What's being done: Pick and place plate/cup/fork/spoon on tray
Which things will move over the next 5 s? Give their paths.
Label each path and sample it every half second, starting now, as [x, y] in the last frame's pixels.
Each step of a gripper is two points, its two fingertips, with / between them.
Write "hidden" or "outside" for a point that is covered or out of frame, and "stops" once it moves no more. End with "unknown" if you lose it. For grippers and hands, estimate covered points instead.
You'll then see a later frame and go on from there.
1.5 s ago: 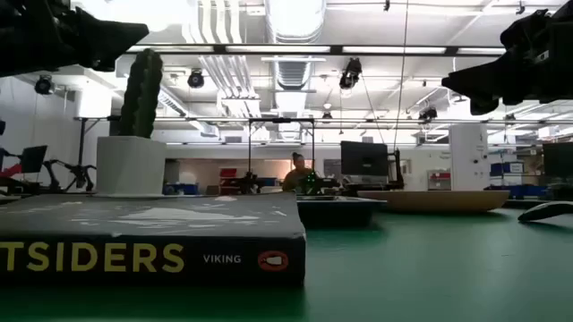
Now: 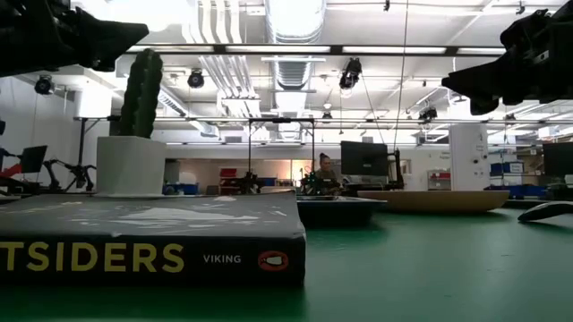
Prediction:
robot's left gripper: [151, 40]/[151, 39] [151, 40]/[151, 40] [151, 40]/[151, 40] [150, 36]/[150, 35] [162, 4]/[162, 3] outside [60, 73]/[60, 73] outside outside outside outside
robot's right gripper: [450, 88]/[447, 91] [450, 88]/[447, 90] [449, 69]/[446, 73] [450, 52]/[446, 59] [451, 46]/[447, 52] [451, 46]/[447, 52] [451, 46]/[447, 52] [451, 46]/[447, 52] [450, 51]/[446, 57] stops

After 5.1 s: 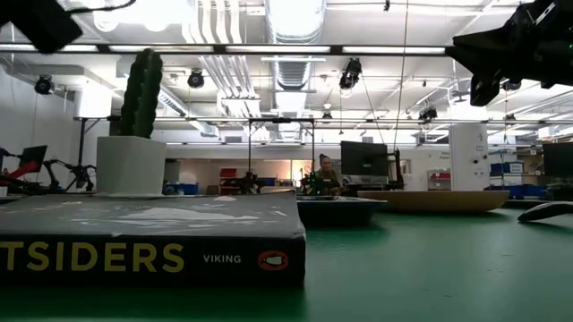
robot's left gripper: outside [106, 15]/[106, 15] [213, 110]/[213, 110] [211, 153]/[211, 153] [212, 155]/[212, 155] [213, 155]/[213, 156] [215, 113]/[216, 113] [221, 51]/[221, 49] [198, 24]/[196, 19] [186, 21]/[185, 17] [189, 28]/[187, 24]
robot's right gripper: [450, 51]/[446, 57] [450, 51]/[446, 56] [450, 50]/[446, 56] [450, 50]/[446, 56] [446, 55]/[443, 60] [445, 55]/[443, 60] [445, 50]/[443, 55] [442, 56]/[440, 61] [425, 61]/[423, 66] [398, 99]/[398, 104] [421, 165]/[422, 166]

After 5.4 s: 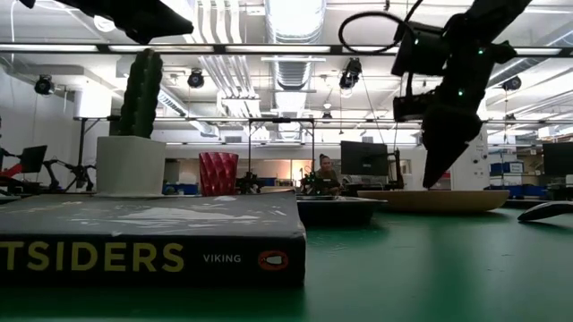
tan wooden plate: [433, 201] [434, 201] [412, 196] [351, 182] [291, 167] [249, 179] [251, 183] [251, 197] stops
robot's right gripper: [420, 186]/[420, 186] [424, 211]/[424, 209] [421, 193]/[421, 193] [374, 127]/[374, 127] [293, 154]/[293, 154] [252, 180]/[252, 180] [250, 185]/[250, 185] [253, 182]/[254, 180] [306, 88]/[313, 99] [489, 150]/[508, 156] [571, 206]/outside

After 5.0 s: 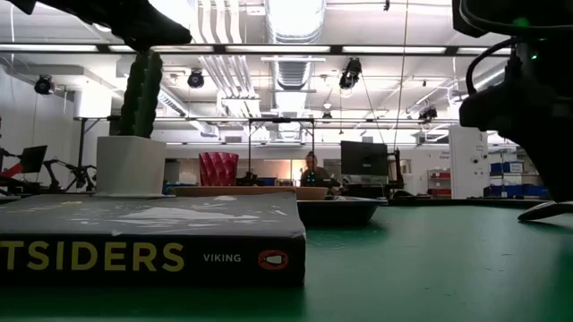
spoon with blue handle: [557, 212] [554, 212] [539, 194] [503, 152] [398, 45] [372, 18] [336, 25] [301, 31] [282, 32] [244, 58] [234, 68]
robot's left gripper: [187, 39]/[186, 36] [187, 43]/[185, 40] [187, 43]/[185, 40] [188, 44]/[186, 40] outside outside outside outside outside [214, 23]/[214, 23] [210, 37]/[210, 37]
robot's right gripper: [571, 206]/outside outside outside [488, 170]/[488, 170] [323, 9]/[322, 10] outside outside outside outside/[253, 17] [273, 41]/[263, 63] [290, 84]/[294, 89]

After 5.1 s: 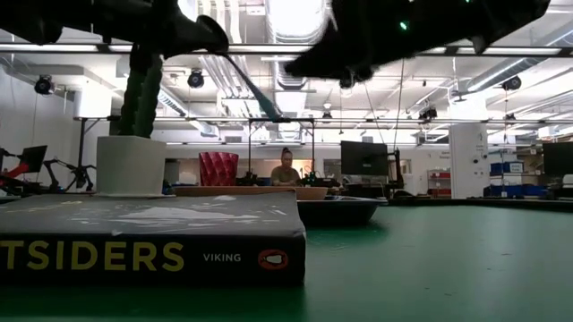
spoon with blue handle: [235, 67] [251, 60] [252, 55] [257, 69] [261, 82] [293, 135] [293, 164] [282, 174] hidden hidden hidden
robot's left gripper: [211, 40]/[211, 40] [219, 40]/[219, 40] [218, 36]/[218, 36] [217, 44]/[217, 44] [211, 49]/[215, 37] [188, 41]/[192, 26] [191, 46]/[195, 32] stops
robot's right gripper: [282, 70]/[290, 74] [245, 51]/[258, 50] [243, 65]/[247, 65] [247, 73]/[247, 73] [252, 93]/[252, 93] [320, 166]/[320, 166] [283, 165]/[283, 165] [256, 190]/[256, 191] [263, 186]/[271, 196] [364, 163]/[367, 170] outside

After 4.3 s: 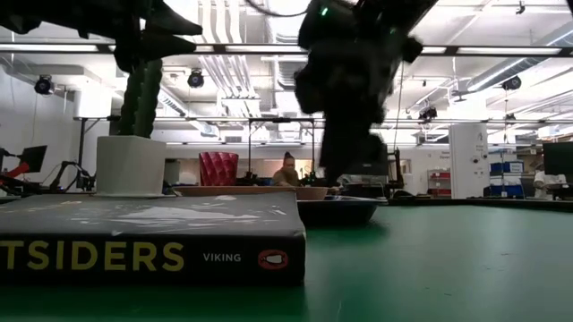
fork with red handle: hidden hidden hidden hidden hidden [504, 144] [393, 132] [324, 161] [298, 179] hidden hidden
robot's left gripper: [192, 46]/[196, 32] [192, 46]/[196, 33] [192, 44]/[196, 33] [192, 43]/[195, 31] [191, 41]/[194, 29] [188, 34]/[192, 24] [182, 24]/[185, 13] [181, 26]/[185, 15] [179, 31]/[184, 21] stops
robot's right gripper: [315, 172]/[320, 181] [486, 170]/[491, 176] outside outside outside [513, 134]/[515, 135] [354, 122]/[355, 123] [304, 151]/[304, 151] [286, 170]/[286, 170] [285, 187]/[285, 186] [285, 167]/[286, 167]

